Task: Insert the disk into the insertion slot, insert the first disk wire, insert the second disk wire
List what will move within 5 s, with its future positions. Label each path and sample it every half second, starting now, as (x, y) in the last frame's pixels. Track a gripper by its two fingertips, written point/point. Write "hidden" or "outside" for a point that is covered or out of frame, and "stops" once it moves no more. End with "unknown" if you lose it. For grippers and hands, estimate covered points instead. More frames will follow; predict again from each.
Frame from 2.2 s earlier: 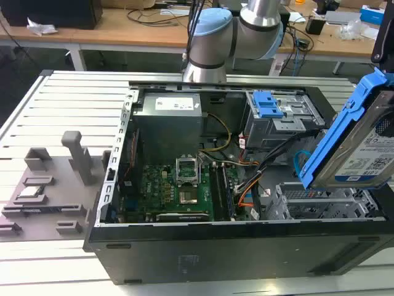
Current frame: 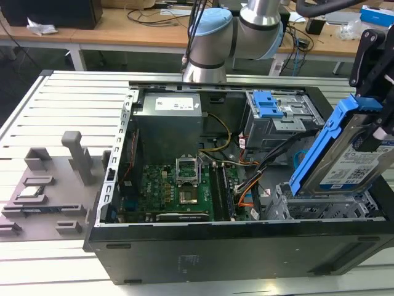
hard disk in blue caddy: (347, 151) (343, 154) (340, 157) (338, 158) (335, 161) (332, 165) (330, 168) (328, 170) (327, 172) (317, 190) (309, 203)
black two-finger gripper: (361, 148)/(357, 141) (355, 152)/(351, 145) (351, 154)/(347, 147) (347, 156)/(344, 149) (344, 159)/(340, 152) (340, 164)/(336, 157) (338, 166)/(334, 160) (336, 169)/(332, 162) (334, 171)/(331, 164) (335, 172)/(327, 156) (333, 170)/(325, 153)

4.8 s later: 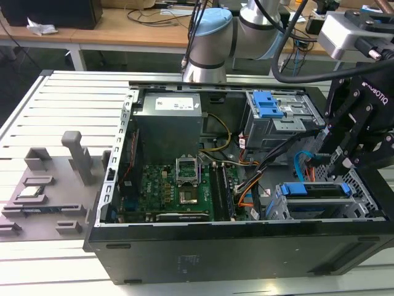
black two-finger gripper: (335, 173)/(323, 150) (329, 166)/(327, 157) (328, 163)/(327, 160) (328, 163)/(327, 160) (328, 163)/(327, 160) (329, 164)/(325, 157) (331, 165)/(323, 152) (329, 161)/(322, 149) (324, 162)/(317, 151) (319, 164)/(313, 154) (318, 164)/(314, 157)

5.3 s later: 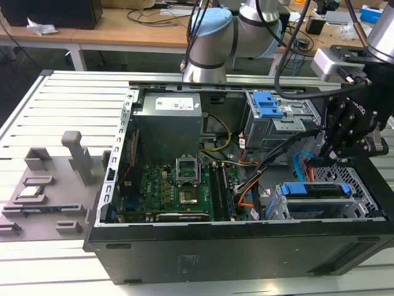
red and orange power cable: (311, 170) (311, 171) (312, 171) (315, 173) (317, 174) (319, 175) stops
black two-finger gripper: (318, 165)/(315, 159) (319, 167)/(316, 162) (321, 170)/(318, 166) (323, 174)/(321, 170) (326, 179)/(323, 175) (329, 183)/(326, 179) (332, 183)/(328, 178) (334, 181)/(330, 174) (337, 178)/(332, 170) (339, 175)/(333, 166) (341, 170)/(335, 161)

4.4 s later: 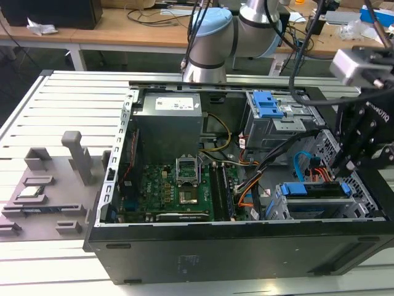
black two-finger gripper: (339, 176)/(333, 166) (340, 171)/(335, 162) (342, 166)/(337, 158) (345, 166)/(336, 152) (339, 165)/(330, 152) (328, 167)/(320, 154) (315, 171)/(308, 158) (314, 169)/(310, 161) (314, 169)/(311, 164) (314, 171)/(311, 166) (315, 175)/(312, 170)

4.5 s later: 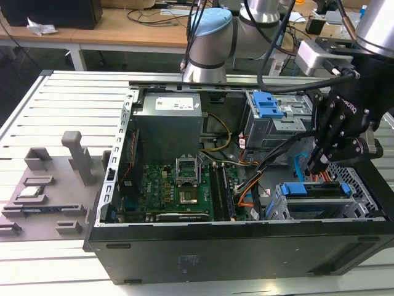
black two-finger gripper: (314, 171)/(311, 166) (315, 175)/(312, 170) (317, 178)/(314, 174) (318, 182)/(315, 178) (319, 186)/(316, 181) stops

